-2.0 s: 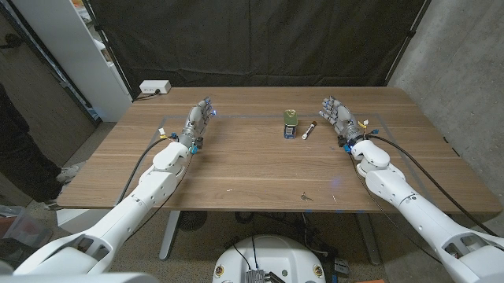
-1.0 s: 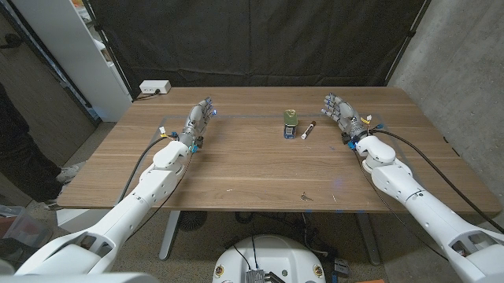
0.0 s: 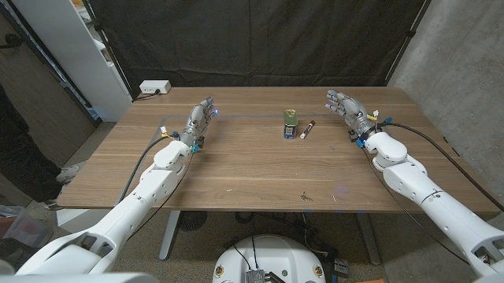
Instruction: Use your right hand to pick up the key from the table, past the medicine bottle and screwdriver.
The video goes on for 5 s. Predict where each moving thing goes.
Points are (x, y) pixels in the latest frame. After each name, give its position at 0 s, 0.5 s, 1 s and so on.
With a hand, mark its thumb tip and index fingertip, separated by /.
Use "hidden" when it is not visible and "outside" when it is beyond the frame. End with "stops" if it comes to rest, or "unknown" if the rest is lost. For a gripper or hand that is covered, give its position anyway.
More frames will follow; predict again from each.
left robot hand: (205, 105)/(211, 97) (206, 105)/(212, 97) (207, 105)/(214, 97) (209, 104)/(215, 97) (210, 104)/(216, 96) (210, 103)/(216, 96) (211, 103)/(216, 95) (211, 103)/(217, 95) (212, 102)/(218, 94) stops
right robot hand: (326, 105)/(328, 92) (329, 103)/(331, 89) (333, 101)/(334, 88) (337, 100)/(337, 87) (339, 96)/(340, 87) (341, 94)/(343, 86) (343, 95)/(346, 87) (345, 97)/(349, 89) (347, 101)/(351, 92) (349, 105)/(353, 95) (351, 110)/(355, 100)

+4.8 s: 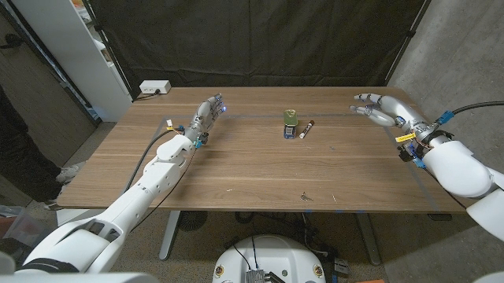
right robot hand: (350, 108)/(354, 97) (351, 114)/(355, 103) (352, 119)/(356, 108) (348, 124)/(353, 115) (343, 129)/(351, 121) (341, 135)/(351, 126) (340, 143)/(350, 130) (336, 152)/(346, 134) (331, 158)/(342, 140) (326, 162)/(337, 146) (322, 164)/(334, 148)

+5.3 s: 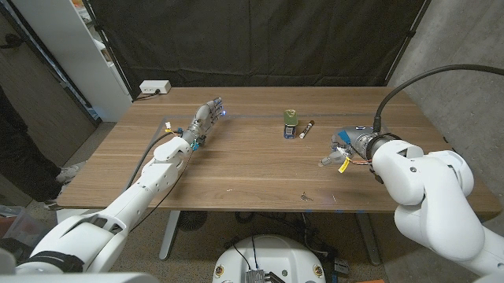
right robot hand: (319, 164)/(332, 149) (318, 164)/(332, 151) (316, 165)/(330, 152) (315, 166)/(329, 154) (315, 169)/(328, 157) (312, 173)/(325, 162) (307, 175)/(320, 168) (304, 178)/(316, 173) (303, 182)/(314, 179) (302, 186)/(313, 183) (302, 192)/(312, 189)

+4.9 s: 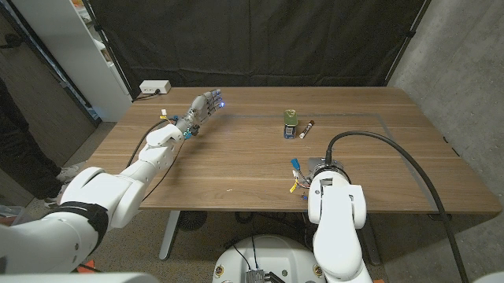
robot's right hand: (307, 185) (307, 188) (307, 189) (307, 191) (306, 192) (304, 193) (304, 193) (306, 196) (308, 198) (310, 194) (312, 189)

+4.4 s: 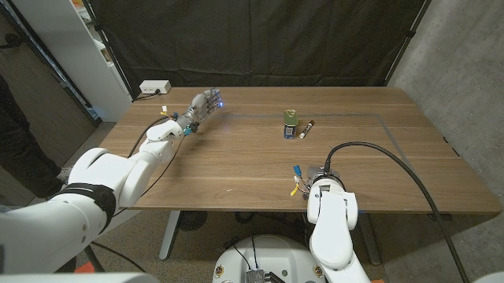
left robot hand: (208, 94)/(218, 88) (207, 93)/(217, 87) (207, 92)/(216, 87) (205, 92)/(215, 86) (203, 91)/(213, 86) (202, 91)/(211, 85) (200, 92)/(209, 85) (198, 92)/(207, 85) (196, 93)/(205, 85) stops
right robot hand: (305, 197)/(310, 196) (309, 193)/(314, 192) (313, 189)/(317, 188) (317, 185)/(322, 183) (321, 180)/(326, 178) (326, 175)/(331, 172) (327, 169)/(332, 166) (329, 163)/(333, 161) (329, 156)/(334, 153) (330, 148)/(335, 145) (332, 136)/(337, 133)

